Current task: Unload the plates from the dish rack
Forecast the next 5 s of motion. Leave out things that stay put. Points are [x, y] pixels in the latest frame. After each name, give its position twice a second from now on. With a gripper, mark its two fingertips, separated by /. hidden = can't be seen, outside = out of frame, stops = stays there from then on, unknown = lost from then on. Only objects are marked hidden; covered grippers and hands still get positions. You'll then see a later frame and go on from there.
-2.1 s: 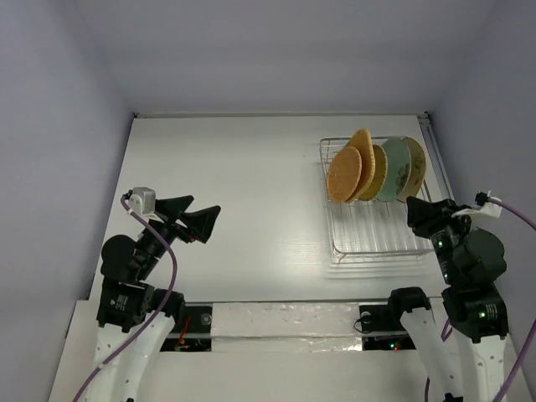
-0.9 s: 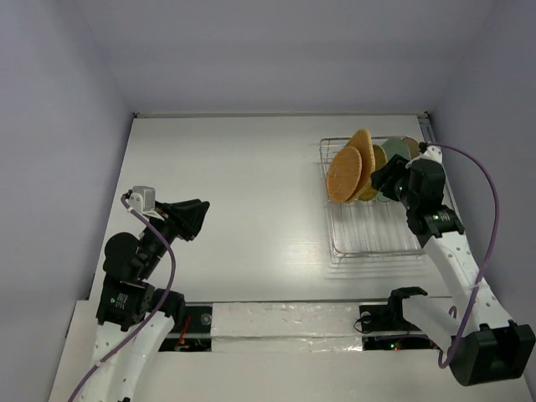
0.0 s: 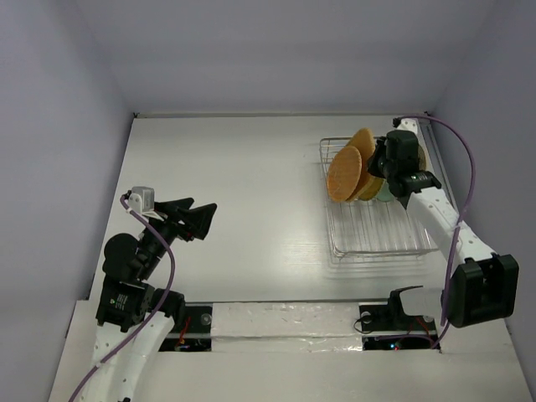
square woven bamboo plate: [358, 165] [358, 164] [316, 158] [251, 152] [212, 166] [206, 179] [207, 186] stops
round orange wicker plate: [344, 174] [344, 173] [343, 173] [343, 173] [343, 173] [343, 173] [343, 173] [343, 173] [343, 173] [343, 173] [355, 159]
right gripper: [368, 166]/[379, 159] [363, 158]/[369, 156] [325, 152]/[330, 152] [266, 147]/[270, 150] [229, 161]/[232, 165] [220, 176]/[224, 180] [218, 186]/[233, 191] [260, 182]/[276, 188] [330, 173]/[345, 179] [347, 176]/[354, 178] [358, 167]/[363, 168]

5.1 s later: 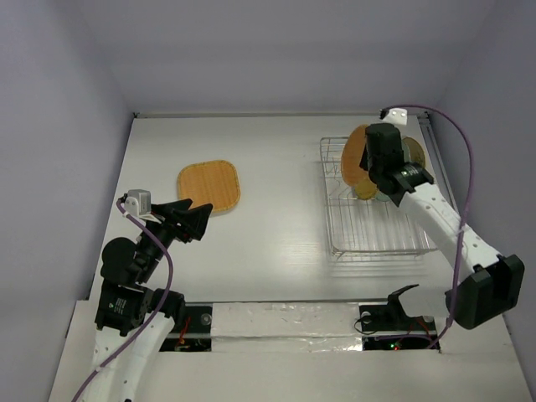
round orange wicker plate: [358, 156] [286, 136] [207, 166] [205, 181] [210, 187] stops
round yellow woven plate with green rim: [369, 172] [369, 172] [369, 172] [369, 172] [369, 172] [369, 172] [369, 172] [369, 172] [376, 167] [381, 156] [318, 149]
left gripper: [192, 200]/[213, 205] [196, 200]/[207, 203] [195, 199]/[199, 201] [195, 199]/[199, 201] [195, 199]/[199, 201] [195, 199]/[199, 201] [193, 199]/[198, 200] [195, 199]/[199, 201] stops
right gripper: [361, 164]/[366, 166] [303, 138]/[307, 142] [223, 164]/[226, 168] [216, 179]/[226, 183] [217, 187]/[235, 190] [259, 186]/[275, 188] [354, 168]/[367, 173] [371, 178]/[382, 182] [376, 176]/[383, 178] [383, 170]/[387, 172] [330, 164]/[334, 166]

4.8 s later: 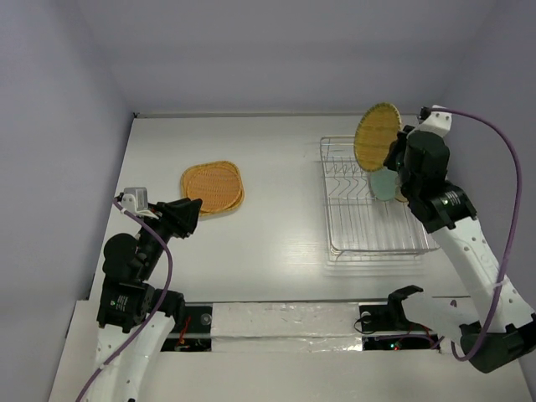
round yellow woven plate with green rim: [378, 137] [231, 167] [209, 179] [211, 184] stops
green ceramic flower plate: [390, 169] [390, 169] [390, 169] [390, 169] [390, 169] [390, 169] [390, 169] [391, 165] [407, 156] [323, 172] [274, 200]
right gripper: [384, 162]/[389, 165] [250, 165]/[253, 168] [225, 178]/[229, 181] [226, 181]/[240, 184] [280, 172]/[294, 176] [360, 168]/[372, 173] [392, 182]/[404, 185] [388, 180]/[393, 183] [405, 179]/[409, 181] [335, 182]/[340, 187] [292, 199]/[296, 204]

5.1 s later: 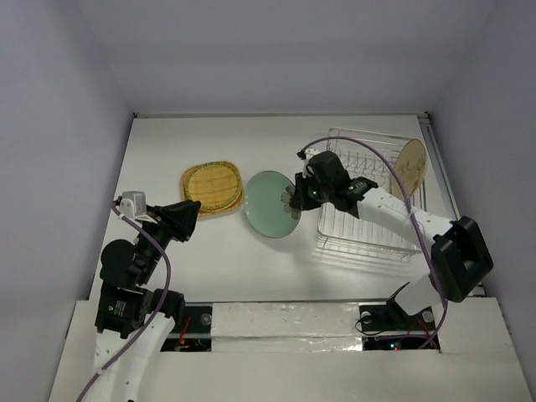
green ceramic flower plate: [273, 204] [269, 217] [269, 223] [274, 222] stops
beige ceramic bird plate: [409, 170] [409, 170] [411, 169] [413, 169] [413, 169] [413, 169] [413, 169] [415, 170] [417, 170] hidden [299, 160]
right gripper: [291, 203]/[295, 207] [287, 215]/[292, 219] [287, 225]/[298, 224] [297, 205]/[308, 212] [363, 180]/[375, 186] [403, 174]/[422, 183] [405, 168]/[419, 172] [405, 162]/[414, 165] [409, 155]/[415, 158] [398, 146]/[403, 149] [323, 153]/[328, 157]

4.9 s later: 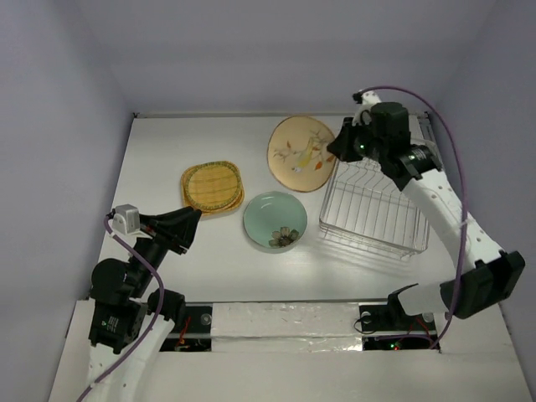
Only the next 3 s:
beige ceramic bird plate: [302, 154] [279, 196] [274, 209] [275, 215] stops
left gripper: [193, 207]/[201, 210] [193, 205]/[203, 209] [193, 205]/[203, 209] [193, 205]/[203, 209] [193, 204]/[204, 208] [182, 201]/[206, 206] [174, 199]/[204, 203]
right gripper: [327, 147]/[332, 152] [299, 183]/[304, 183] [293, 194]/[298, 194] [292, 205]/[309, 198] [297, 197]/[311, 192] [364, 177]/[383, 175] [397, 171]/[417, 172]

